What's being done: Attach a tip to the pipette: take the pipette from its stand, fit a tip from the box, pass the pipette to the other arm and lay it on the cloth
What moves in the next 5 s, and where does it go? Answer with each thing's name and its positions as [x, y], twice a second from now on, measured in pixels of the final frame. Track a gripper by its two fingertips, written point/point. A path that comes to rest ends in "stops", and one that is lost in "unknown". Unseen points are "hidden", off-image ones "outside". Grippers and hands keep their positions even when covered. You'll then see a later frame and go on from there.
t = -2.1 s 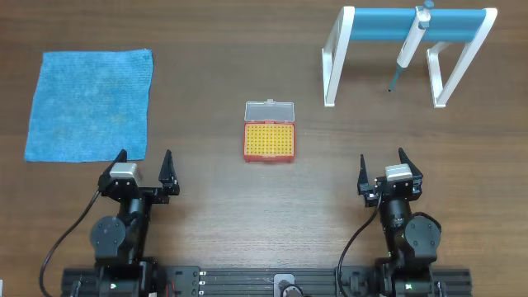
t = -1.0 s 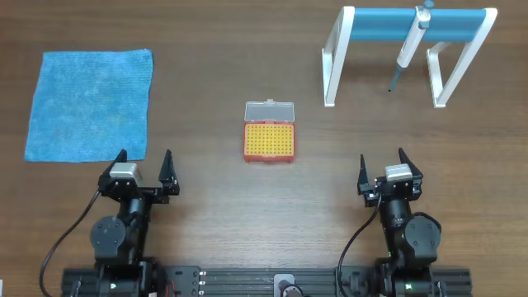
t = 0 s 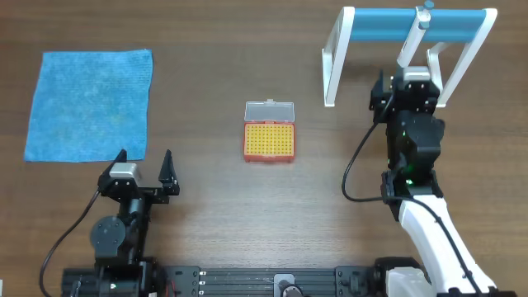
white and blue pipette: [413, 40] [413, 40] [413, 40] [414, 39] [415, 37] [403, 36] [335, 45] [301, 67] [286, 102] [278, 108] [273, 106]
robot's right gripper: [387, 67]/[423, 68] [393, 52]/[425, 58] [399, 45]/[427, 51] [395, 43]/[423, 47] [407, 44]/[412, 44] [409, 32]/[413, 33] [332, 52]/[336, 51] [284, 63]/[288, 61] [273, 112]/[277, 111] [274, 110]/[278, 108] [268, 108]/[272, 106]

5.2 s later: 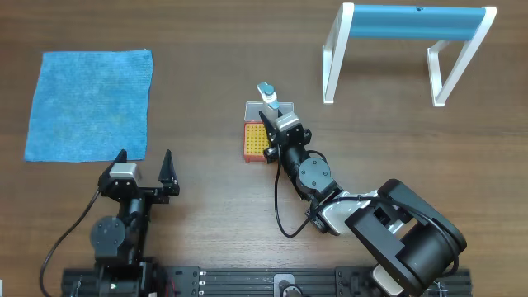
robot's right gripper: [267, 109]/[270, 107] [264, 111]/[268, 109] [263, 110]/[267, 108] [264, 107]/[267, 105] [263, 107]/[267, 105] [264, 107]/[268, 105] [265, 105]/[269, 103] [269, 95]/[273, 93] [261, 102]/[265, 99] [257, 105]/[261, 102] [257, 105]/[262, 102]

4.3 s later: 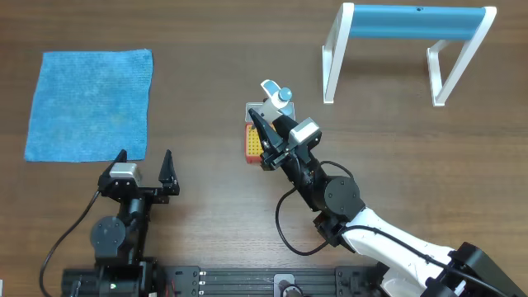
white and blue pipette: [272, 104] [273, 103] [274, 102] [275, 101] [281, 101] [282, 102] [265, 118] [249, 153] [244, 167] [246, 163] [229, 148]
yellow pipette tip: hidden hidden hidden [247, 134] [238, 138] [232, 141] [240, 186] [251, 232] [256, 251] [261, 245] [253, 225]
robot's left gripper: [127, 147]/[169, 148] [127, 147]/[169, 148] [127, 147]/[169, 148] [128, 147]/[169, 148] [169, 153]/[183, 151] [175, 154]/[181, 150] [195, 160]/[198, 164] [221, 156]/[220, 169] [253, 142]/[251, 148] [258, 136]/[258, 137] [235, 116]/[236, 115]
robot's right gripper: [257, 105]/[261, 102] [257, 105]/[261, 102] [257, 105]/[262, 102] [257, 106]/[261, 103] [259, 104]/[262, 102] [258, 105]/[261, 103] [247, 133]/[248, 131] [235, 183]/[235, 182] [235, 187]/[235, 186] [237, 183]/[237, 181] [266, 157]/[272, 159]

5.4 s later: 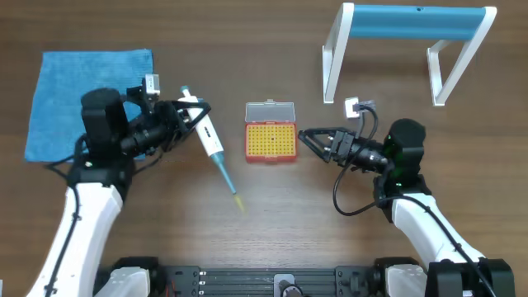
white and blue pipette: [205, 132] [125, 130] [44, 76] [64, 82] [88, 85] [89, 87] [91, 91] [87, 92] stops
yellow pipette tip: [239, 203] [169, 200] [66, 153] [45, 135] hidden hidden hidden hidden hidden [78, 148] [78, 148]
robot's left gripper: [207, 104]/[209, 100] [114, 97]/[120, 93] [39, 48]/[47, 45] [70, 57]/[77, 58] [97, 65]/[103, 66] [92, 65]/[98, 65] [95, 71]/[103, 71] [65, 55]/[102, 54] [32, 6]/[85, 4] [95, 102]/[141, 97] [134, 164]/[168, 148]
robot's right gripper: [303, 131]/[310, 131] [315, 107]/[325, 101] [306, 112]/[318, 112] [301, 106]/[316, 111] [293, 106]/[310, 111] [293, 106]/[310, 111] [293, 106]/[310, 111] [293, 104]/[310, 109] [298, 102]/[315, 106] [348, 151]/[377, 147] [369, 178]/[404, 175]

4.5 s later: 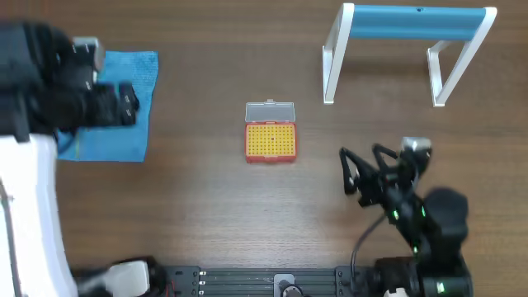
robot's left gripper: [95, 102]/[141, 97] [134, 164]/[168, 148] [143, 176]/[175, 158] [157, 168]/[195, 173] [162, 194]/[195, 190] [161, 192]/[194, 189] [155, 176]/[189, 174] [127, 144]/[170, 145] stops
robot's right gripper: [348, 151]/[377, 147] [369, 178]/[404, 175] [373, 176]/[408, 175] [375, 176]/[411, 176] [375, 176]/[411, 176] [369, 191]/[403, 194] [367, 199]/[401, 202] [367, 199]/[401, 202] [367, 199]/[401, 202] [367, 199]/[401, 202] [379, 155]/[420, 153]

